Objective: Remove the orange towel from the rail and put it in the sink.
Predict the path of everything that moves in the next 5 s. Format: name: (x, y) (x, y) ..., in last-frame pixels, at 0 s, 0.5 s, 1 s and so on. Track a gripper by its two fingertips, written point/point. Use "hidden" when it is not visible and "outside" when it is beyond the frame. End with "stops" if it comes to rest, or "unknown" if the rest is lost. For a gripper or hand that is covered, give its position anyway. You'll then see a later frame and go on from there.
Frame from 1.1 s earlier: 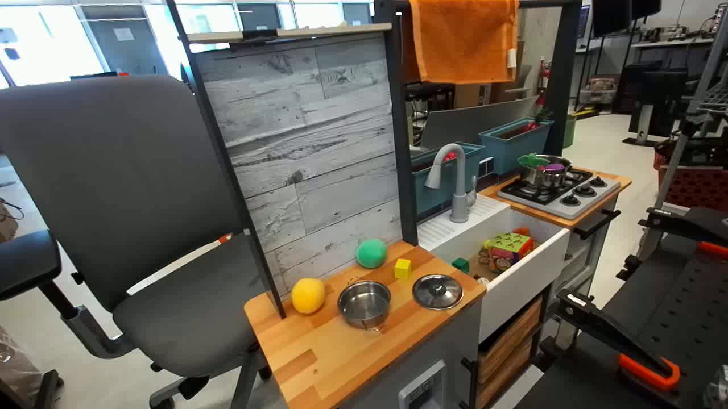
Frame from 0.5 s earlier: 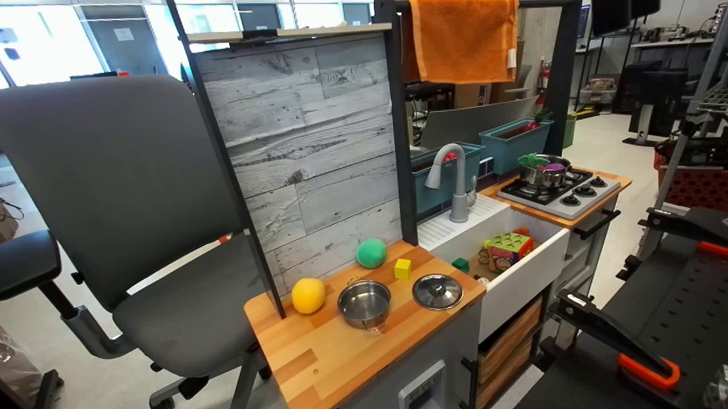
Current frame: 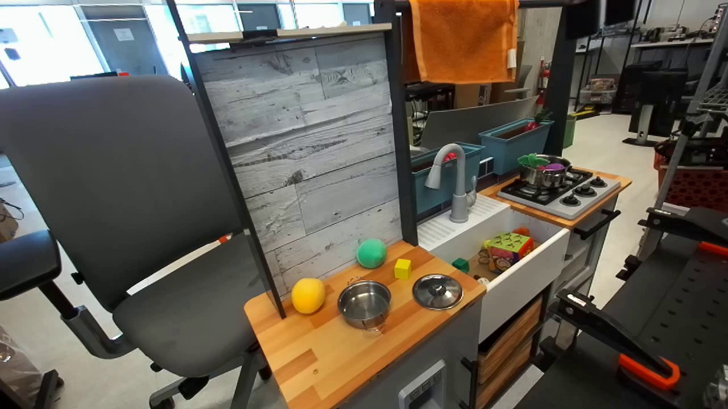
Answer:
robot gripper: (573, 34)/(618, 20) (474, 23)/(528, 29) (416, 0)/(462, 8) (416, 11)/(447, 3) (429, 24)/(454, 13) (433, 26)/(458, 14) (435, 27)/(461, 16) (453, 23)/(478, 14) (450, 18)/(469, 10) (446, 13)/(458, 6) (444, 13)/(451, 9)

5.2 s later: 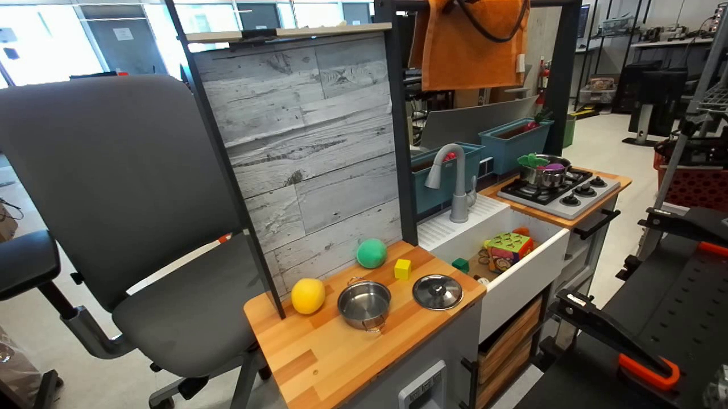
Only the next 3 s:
orange towel: (471, 42) (466, 47) (461, 76) (458, 154) (468, 188) (490, 209) (505, 241)
robot gripper: (444, 13)/(448, 11) (443, 18)/(448, 18) (444, 35)/(449, 36) (451, 88)/(456, 89) (465, 134)/(470, 134) (497, 159)/(502, 157) (494, 167)/(522, 156)

